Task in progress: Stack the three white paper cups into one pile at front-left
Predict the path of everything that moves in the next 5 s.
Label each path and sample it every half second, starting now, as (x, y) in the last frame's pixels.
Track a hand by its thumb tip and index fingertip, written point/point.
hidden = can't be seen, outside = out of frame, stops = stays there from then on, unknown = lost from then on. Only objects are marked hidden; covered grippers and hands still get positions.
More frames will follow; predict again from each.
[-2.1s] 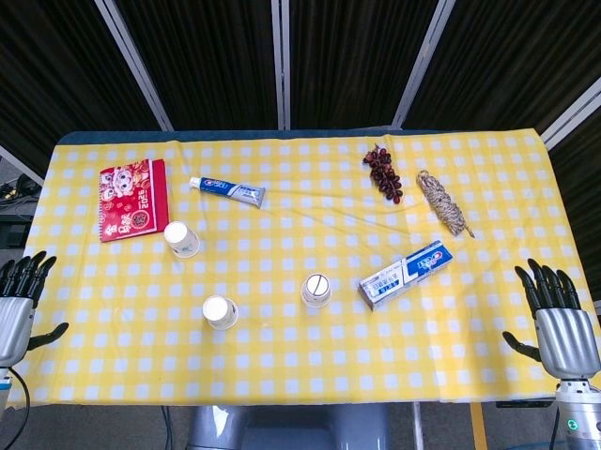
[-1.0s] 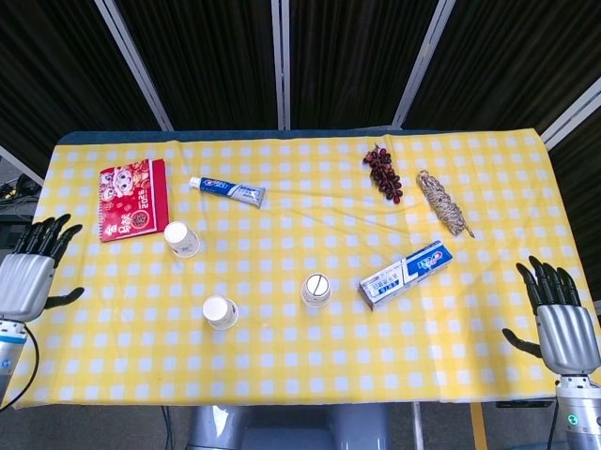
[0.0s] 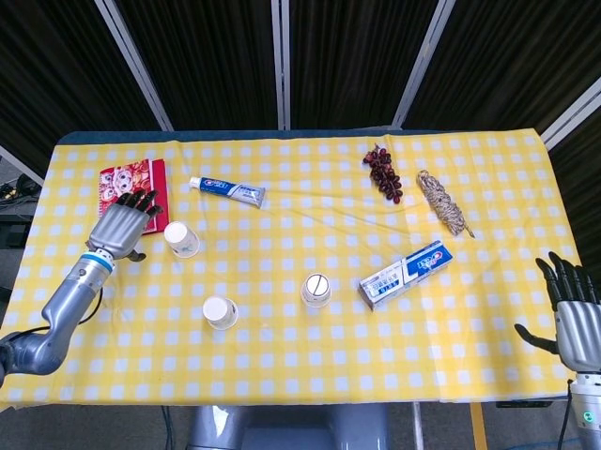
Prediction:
white paper cup: (181, 239) (182, 239) (184, 239) (189, 237) (205, 253) (212, 282) (210, 296) (211, 302) (218, 309) stops
left robot hand: (145, 256)/(161, 209) (159, 250)/(174, 211) (170, 247)/(183, 215) (176, 245)/(187, 217) (189, 261)/(203, 233) (195, 289)/(213, 263) (193, 302)/(211, 277) (191, 305)/(213, 278) (188, 307)/(219, 266) (167, 307)/(190, 251) (108, 322)/(110, 258)
right robot hand: (515, 324)/(536, 259) (520, 323)/(543, 257) (519, 323)/(541, 258) (518, 324)/(539, 259) (517, 324)/(540, 259) (516, 325)/(539, 259) (516, 325)/(538, 259) (517, 325)/(539, 260) (517, 325)/(540, 259) (513, 327)/(532, 263) (492, 330)/(499, 275)

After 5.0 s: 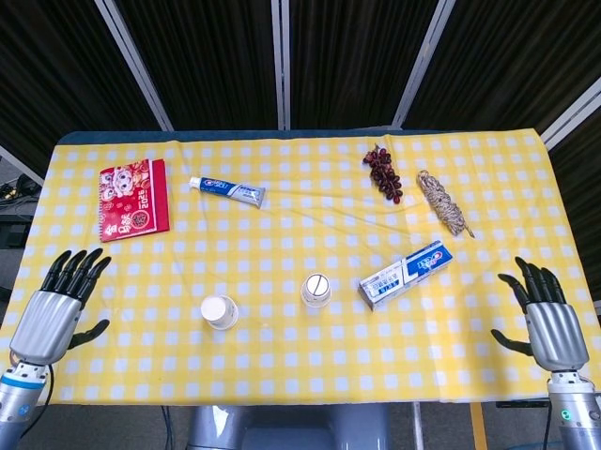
white paper cup with black line: (316, 291) (316, 291) (316, 291) (316, 291) (316, 291) (307, 285) (281, 278) (255, 285) (232, 295) (215, 307) (215, 308)
left robot hand: (108, 322)/(110, 258) (95, 322)/(90, 257) (88, 317)/(79, 251) (86, 315)/(78, 249) (88, 316)/(80, 249) (89, 316)/(81, 249) (88, 314)/(80, 248) (87, 313)/(79, 247) (88, 314)/(81, 247) (89, 315)/(84, 248) (89, 317)/(85, 250)
right robot hand: (492, 330)/(499, 275) (415, 315)/(411, 270) (333, 303)/(320, 268) (316, 301)/(303, 270) (321, 299)/(309, 272) (313, 294)/(303, 268) (289, 288)/(278, 260) (264, 295)/(251, 267) (243, 306)/(229, 277) (225, 317)/(209, 289) (224, 319)/(208, 292)

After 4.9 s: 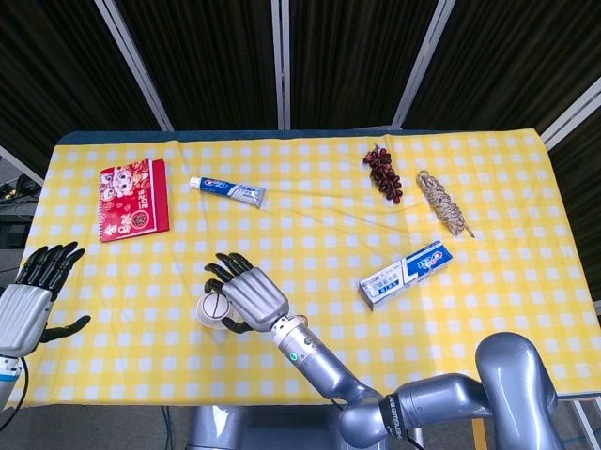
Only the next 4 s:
left robot hand: (89, 317)/(85, 249) (89, 318)/(85, 250) (89, 318)/(85, 250) (89, 318)/(85, 250) (89, 317)/(84, 250) (89, 317)/(84, 250) (89, 317)/(84, 249) (85, 314)/(77, 247) (82, 313)/(71, 247)
right robot hand: (224, 319)/(207, 292) (227, 320)/(208, 289) (235, 313)/(214, 277) (243, 307)/(222, 267) (232, 309)/(210, 265) (224, 308)/(202, 263) (239, 299)/(218, 252) (322, 293)/(310, 239) (407, 303)/(408, 243)

